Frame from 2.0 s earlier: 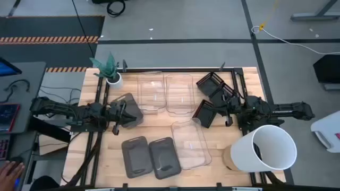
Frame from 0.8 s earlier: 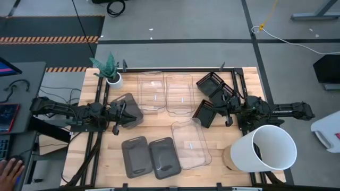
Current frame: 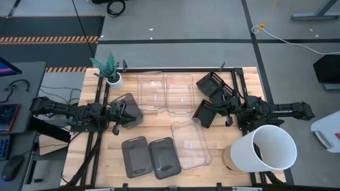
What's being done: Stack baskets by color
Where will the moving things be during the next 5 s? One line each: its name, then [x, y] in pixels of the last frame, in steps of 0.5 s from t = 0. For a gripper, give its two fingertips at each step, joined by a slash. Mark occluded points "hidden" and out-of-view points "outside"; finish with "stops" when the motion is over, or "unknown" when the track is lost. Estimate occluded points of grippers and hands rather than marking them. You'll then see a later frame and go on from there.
robot's right gripper: [210, 108]/[210, 107] [210, 108]/[210, 107] [210, 108]/[210, 107] [210, 108]/[210, 107] [211, 106]/[211, 106] [210, 105]/[210, 104] [208, 105]/[208, 104] [206, 109]/[206, 108] [209, 112]/[209, 110] [208, 119]/[208, 114] [213, 120]/[211, 115]

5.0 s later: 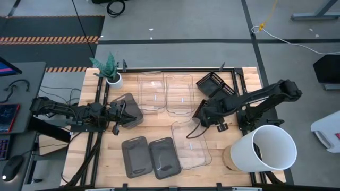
black slotted basket: [205, 114] [205, 114] [205, 114] [205, 112] [205, 111] [216, 100] [224, 92] [223, 93] [219, 102] [217, 110] [218, 112]
black slotted basket: [222, 95] [222, 95] [222, 95] [222, 95] [222, 95] [222, 95] [222, 95] [222, 95] [219, 103] [217, 110] [218, 112]
robot's right gripper: [213, 120]/[211, 115] [215, 120]/[212, 116] [212, 121]/[208, 118] [211, 122]/[211, 121] [212, 120]/[212, 120] [222, 109]/[222, 109] [230, 100]/[230, 99] [228, 101]/[228, 101] [224, 111]/[224, 111] [221, 119]/[221, 119] [221, 121]/[219, 118]

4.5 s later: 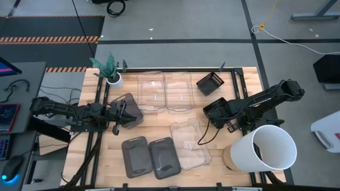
black slotted basket: [210, 84] [210, 84] [210, 84] [210, 84] [210, 84] [210, 84] [211, 85] [215, 86] [219, 86] [220, 96] [219, 110]
robot's right gripper: [221, 119]/[221, 119] [221, 121]/[219, 118] [217, 118]/[216, 113] [212, 104]/[211, 100] [210, 94]/[209, 88] [211, 94]/[210, 87] [213, 93]/[212, 88] [214, 93]/[214, 93] [220, 91]/[220, 90] [218, 103]/[218, 103] [219, 119]/[219, 119]

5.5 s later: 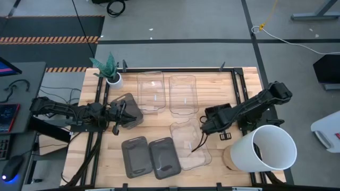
robot's right gripper: [221, 124]/[221, 123] [216, 126]/[215, 122] [204, 138]/[204, 134] [194, 146]/[193, 142] [184, 145]/[183, 141] [176, 130]/[174, 123] [179, 127]/[176, 121] [183, 126]/[181, 121] [183, 123]/[183, 123] [185, 121]/[185, 121] [187, 116]/[187, 116]

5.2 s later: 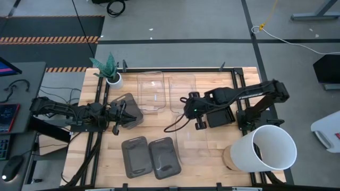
clear plastic basket: [192, 138] [192, 136] [191, 132] [188, 117] [186, 96] [187, 91] [191, 101] [192, 106] [191, 108] stops
clear plastic basket: [183, 94] [183, 93] [183, 93] [183, 93] [183, 93] [183, 94] [190, 102] [192, 106] stops
robot's right gripper: [189, 114]/[189, 114] [190, 112]/[190, 112] [192, 109]/[192, 109] [194, 95]/[194, 95] [193, 71]/[193, 71] [189, 66]/[189, 66] [190, 81]/[190, 81] [188, 87]/[188, 87] [189, 88]/[189, 84] [172, 89]/[172, 84] [159, 105]/[159, 100]

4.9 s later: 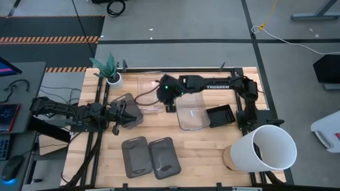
clear plastic basket: [151, 91] [151, 91] [151, 91] [151, 90] [151, 86] [154, 83] [169, 90] [184, 97] [193, 102] stops
robot's right gripper: [160, 102]/[160, 98] [153, 111]/[152, 103] [151, 115]/[150, 107] [156, 111]/[155, 110] [156, 105]/[156, 104] [159, 104]/[159, 104] [177, 114]/[177, 114] [196, 125]/[196, 124] [200, 126]/[200, 126] stops

